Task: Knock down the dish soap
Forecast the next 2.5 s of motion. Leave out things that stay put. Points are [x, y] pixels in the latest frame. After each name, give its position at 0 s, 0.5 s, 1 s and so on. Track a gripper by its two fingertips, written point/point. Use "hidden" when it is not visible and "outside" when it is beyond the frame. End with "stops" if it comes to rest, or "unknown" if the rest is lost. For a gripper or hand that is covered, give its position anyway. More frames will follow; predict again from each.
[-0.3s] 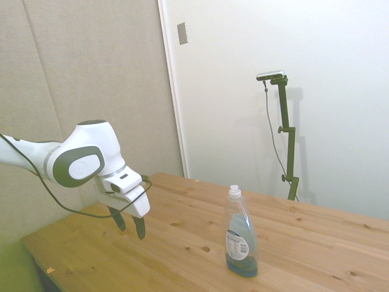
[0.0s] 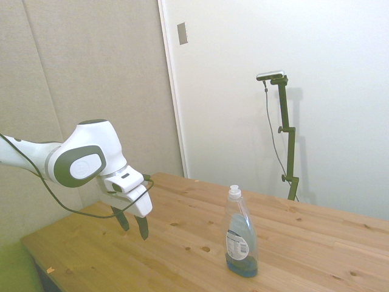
clear bottle of blue dish soap: [241, 237] [241, 237] [241, 237] [245, 233] [258, 231] [270, 233]
gripper: [144, 235]/[127, 227] [177, 231]/[163, 225] [212, 236]/[203, 232] [230, 228]/[228, 228] [251, 212]/[251, 212] [268, 196]/[268, 196]

